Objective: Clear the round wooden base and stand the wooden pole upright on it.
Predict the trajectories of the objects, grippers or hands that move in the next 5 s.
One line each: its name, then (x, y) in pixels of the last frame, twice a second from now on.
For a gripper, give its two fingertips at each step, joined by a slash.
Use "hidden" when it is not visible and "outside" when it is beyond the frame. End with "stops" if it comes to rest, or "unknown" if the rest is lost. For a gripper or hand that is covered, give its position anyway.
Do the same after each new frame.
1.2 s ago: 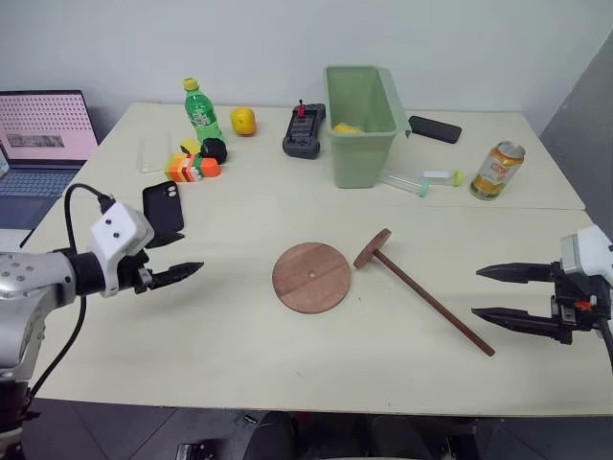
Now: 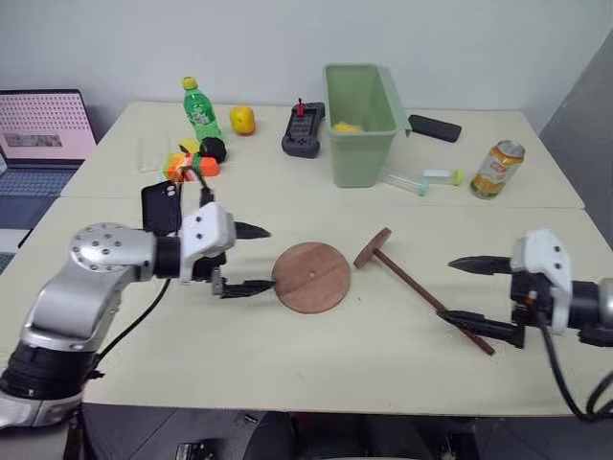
wooden pole with round disc top: (421, 291) (421, 291) (421, 291) (412, 271) (361, 194) (308, 158) (296, 177) (293, 189) (291, 194) (289, 198) (293, 199)
left gripper: (271, 235)/(276, 283) (321, 247)/(324, 298) (347, 254)/(350, 306) (328, 250)/(334, 300) (269, 246)/(277, 292) (246, 252)/(253, 298) (251, 251)/(257, 297) stops
right gripper: (447, 264)/(436, 312) (420, 260)/(402, 292) (404, 266)/(391, 284) (395, 255)/(388, 262) (348, 186)/(341, 194) (296, 159)/(289, 167) (284, 180)/(278, 188) (282, 193)/(275, 201) (280, 200)/(274, 207) (278, 207)/(272, 214) (282, 208)/(276, 215)

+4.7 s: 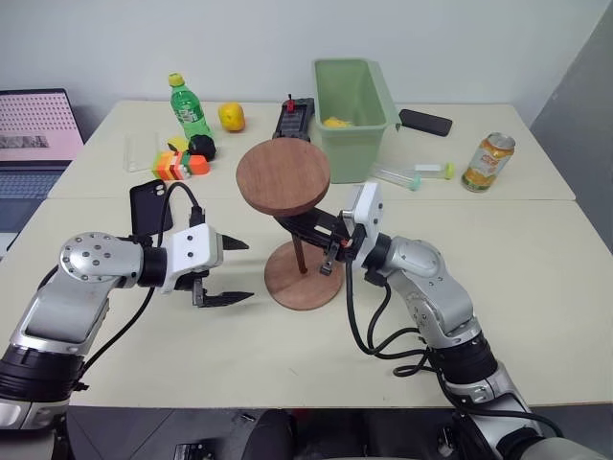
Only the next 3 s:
right gripper: (278, 208)/(272, 216) (284, 208)/(279, 215) (276, 207)/(270, 215) (280, 205)/(274, 213) (284, 206)/(278, 214) (288, 210)/(280, 221) (301, 232)/(281, 259)

